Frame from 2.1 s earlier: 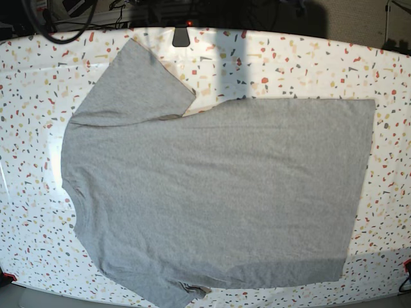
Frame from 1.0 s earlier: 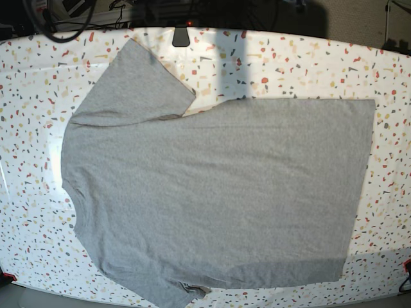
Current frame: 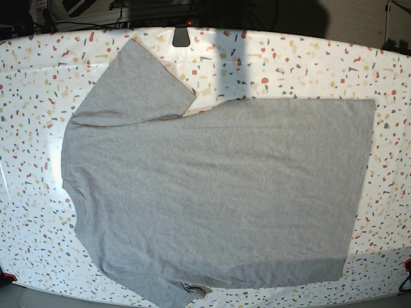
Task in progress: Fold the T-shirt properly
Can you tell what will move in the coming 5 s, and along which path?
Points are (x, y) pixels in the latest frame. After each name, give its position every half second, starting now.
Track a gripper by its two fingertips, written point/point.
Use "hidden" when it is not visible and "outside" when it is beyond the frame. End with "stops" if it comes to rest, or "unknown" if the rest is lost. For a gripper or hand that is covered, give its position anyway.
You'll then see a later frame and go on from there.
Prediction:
robot's left gripper: outside (326, 29)/(321, 28) (354, 99)/(344, 89) (367, 111)/(360, 100) (366, 107)/(361, 96) (371, 109)/(369, 104) (360, 107)/(359, 106) (350, 109)/(349, 108) stops
robot's right gripper: outside (84, 23)/(75, 29) (69, 58)/(59, 66) (66, 61)/(56, 68) (59, 65)/(49, 71) (60, 62)/(50, 68) (64, 57)/(56, 65) (78, 70)/(71, 83) (95, 66)/(90, 82) (108, 81)/(104, 97) (106, 70)/(107, 85)

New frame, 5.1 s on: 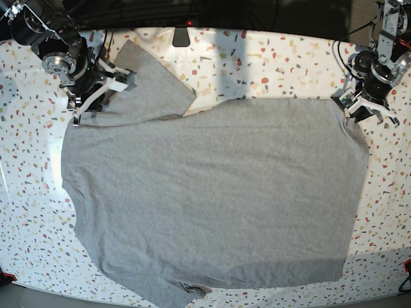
grey T-shirt: (205, 183) (203, 180) (200, 166) (200, 150) (200, 136) (199, 140) (200, 152) (200, 159) (200, 161) stops
robot's left gripper: (351, 109)/(350, 107) (350, 110)/(348, 109) (359, 93)/(358, 92) (367, 63)/(366, 62) (368, 57)/(366, 56) (384, 87)/(382, 87) (389, 118)/(387, 118) (385, 124)/(384, 123) (377, 128)/(375, 127) (368, 127)/(367, 127) (386, 133)/(372, 130)
robot's right gripper: (105, 71)/(106, 84) (95, 88)/(95, 88) (89, 74)/(89, 75) (91, 34)/(91, 35) (90, 21)/(90, 22) (100, 76)/(99, 77) (87, 108)/(87, 108) (94, 116)/(94, 116) (94, 126)/(93, 126) (94, 124)/(94, 125) (99, 120)/(86, 131)

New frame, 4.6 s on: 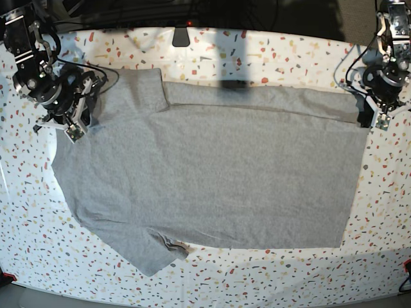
robot's left gripper: (368, 127)/(367, 127) (390, 132)/(377, 129) (390, 136)/(375, 133) (384, 118)/(369, 114) (381, 117)/(365, 114) stops
robot's right gripper: (94, 124)/(93, 125) (95, 125)/(82, 135) (88, 141)/(74, 153) (115, 95)/(103, 111) (116, 63)/(109, 80) (127, 57)/(123, 74) (128, 59)/(123, 75) (127, 62)/(123, 76) (123, 74)/(122, 78) (123, 107)/(122, 108) (143, 132)/(142, 133)

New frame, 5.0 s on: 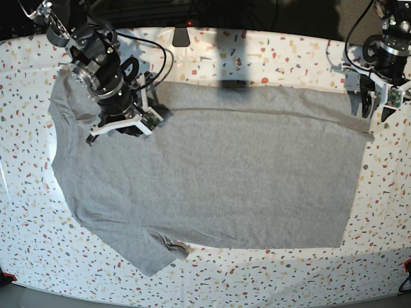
robot's left gripper: (381, 119)/(366, 116) (381, 119)/(366, 116) (381, 119)/(366, 116) (385, 140)/(368, 137) (363, 127)/(348, 117) (370, 105)/(360, 91) (362, 106)/(354, 93) (360, 95)/(360, 94) (354, 94)/(354, 94) stops
robot's right gripper: (143, 132)/(142, 133) (176, 129)/(175, 130) (197, 117)/(183, 131) (143, 162)/(126, 172) (122, 143)/(106, 155) (115, 102)/(101, 117) (115, 90)/(101, 105) (123, 61)/(110, 78) (107, 57)/(96, 74) (95, 62)/(86, 78) (96, 71)/(88, 87)

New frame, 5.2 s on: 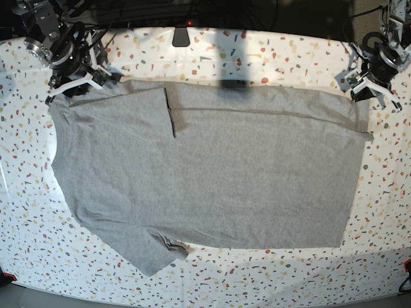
grey T-shirt: (201, 165) (201, 165) (196, 160) (199, 142) (202, 124) stops
robot's left gripper: (353, 95)/(353, 94) (353, 95)/(353, 94) (355, 89)/(354, 88) (374, 76)/(374, 76) (388, 69)/(378, 58) (394, 94)/(381, 83) (392, 155)/(378, 149) (376, 198)/(365, 197) (357, 197)/(346, 198) (361, 203)/(349, 203) (342, 203)/(339, 203)
robot's right gripper: (96, 69)/(88, 85) (93, 67)/(87, 79) (76, 76)/(75, 77) (69, 43)/(68, 44) (73, 39)/(65, 48) (76, 66)/(67, 75) (84, 115)/(75, 122) (85, 174)/(76, 179) (100, 191)/(92, 194) stops

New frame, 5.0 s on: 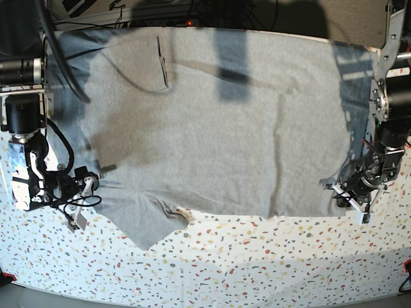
grey T-shirt: (202, 124) (205, 126) (205, 126) (205, 126) (204, 125) (205, 125) (204, 127) (206, 133) (208, 126) (205, 114) (201, 103)
robot's left gripper: (342, 203)/(339, 203) (352, 204)/(351, 204) (350, 202)/(349, 202) (350, 201)/(349, 201) (349, 194)/(348, 194) (350, 195)/(349, 195) (350, 203)/(349, 203) (353, 214)/(352, 214) (368, 199)/(367, 199) (371, 174)/(371, 174) (374, 150)/(373, 150)
robot's right gripper: (100, 188)/(92, 191) (107, 206)/(92, 212) (112, 223)/(96, 226) (107, 204)/(92, 212) (94, 190)/(78, 197) (92, 186)/(86, 189) (91, 201)/(90, 202) (100, 222)/(99, 222) (88, 189)/(87, 190) (69, 164)/(68, 165) (65, 131)/(64, 132)

